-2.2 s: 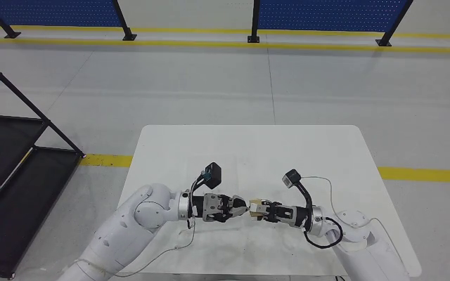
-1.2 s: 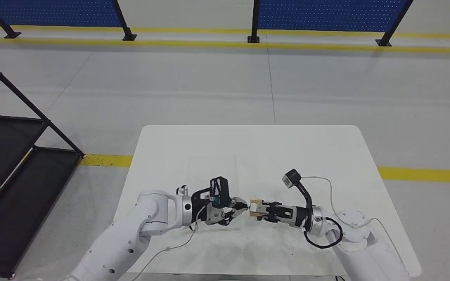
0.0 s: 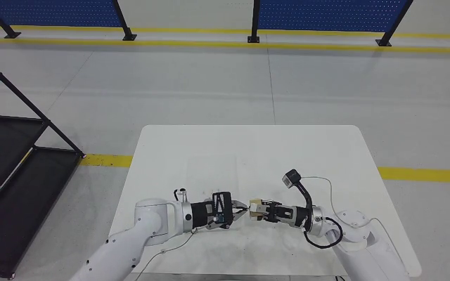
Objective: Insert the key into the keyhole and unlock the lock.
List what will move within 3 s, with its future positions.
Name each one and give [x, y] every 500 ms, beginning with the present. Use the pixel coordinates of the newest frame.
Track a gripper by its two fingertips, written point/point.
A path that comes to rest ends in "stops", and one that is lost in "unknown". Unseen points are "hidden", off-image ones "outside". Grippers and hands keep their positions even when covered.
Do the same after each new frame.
brass padlock: [261, 209] [261, 209] [261, 209] [263, 205] [267, 199] [268, 198] [262, 204]
small silver key: [250, 210] [249, 210] [249, 211] [252, 206] [258, 199] [261, 198] [257, 197]
robot's left gripper: [247, 209]/[247, 209] [247, 212]/[247, 212] [210, 177]/[222, 221] [202, 174]/[215, 222] stops
robot's right gripper: [249, 209]/[249, 209] [249, 209]/[249, 209] [249, 209]/[249, 209] [249, 208]/[249, 208] [258, 198]/[259, 198] [262, 197]/[262, 197] [256, 193]/[274, 198]

